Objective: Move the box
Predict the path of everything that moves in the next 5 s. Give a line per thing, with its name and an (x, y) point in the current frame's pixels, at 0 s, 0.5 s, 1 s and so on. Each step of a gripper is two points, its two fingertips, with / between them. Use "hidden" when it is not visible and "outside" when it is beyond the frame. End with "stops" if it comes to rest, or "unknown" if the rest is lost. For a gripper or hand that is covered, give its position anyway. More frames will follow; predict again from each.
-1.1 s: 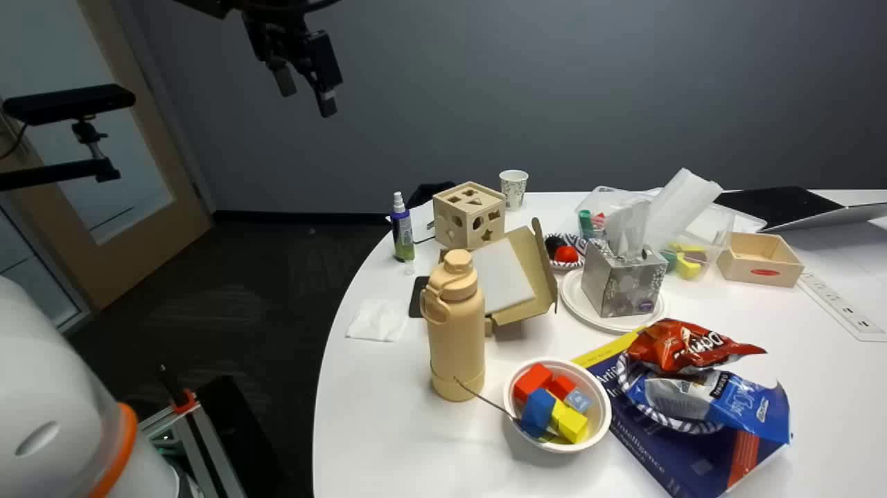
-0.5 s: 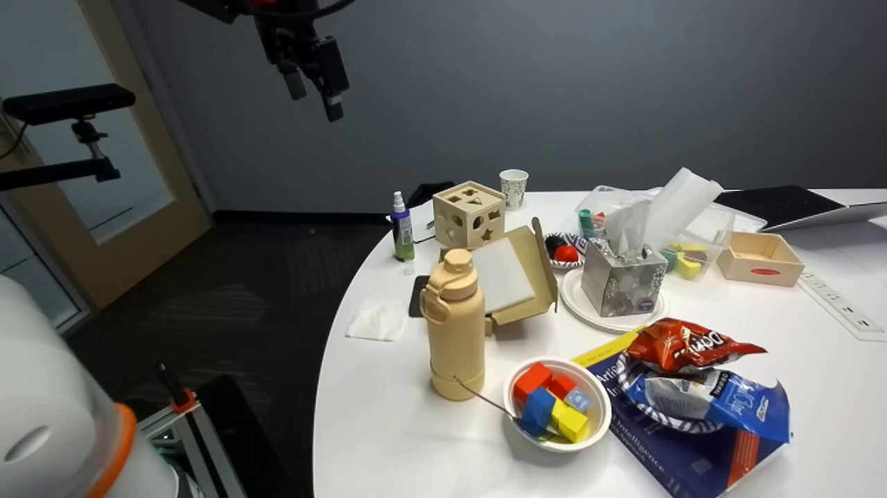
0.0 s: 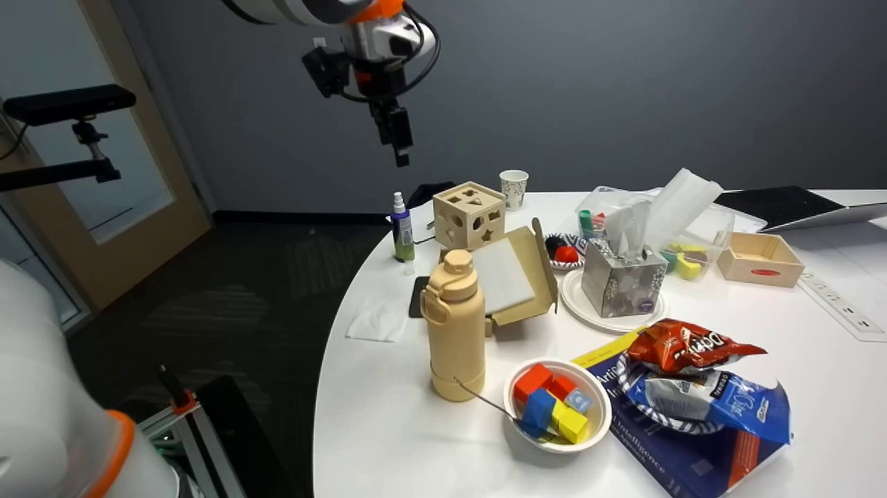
wooden shape sorter box: (468, 219) (468, 219) (468, 219) (468, 219) (468, 219) (468, 219) (464, 220) (460, 223) (454, 227) (448, 231) (440, 235)
gripper: (405, 165)/(389, 145) (448, 179)/(440, 159) (462, 187)/(457, 169) (457, 202)/(456, 185) (451, 215)/(451, 199) (448, 218)/(449, 202) (441, 222)/(444, 207) (436, 223)/(441, 209) (431, 225)/(438, 212) (429, 228)/(436, 218) (425, 233)/(433, 224)

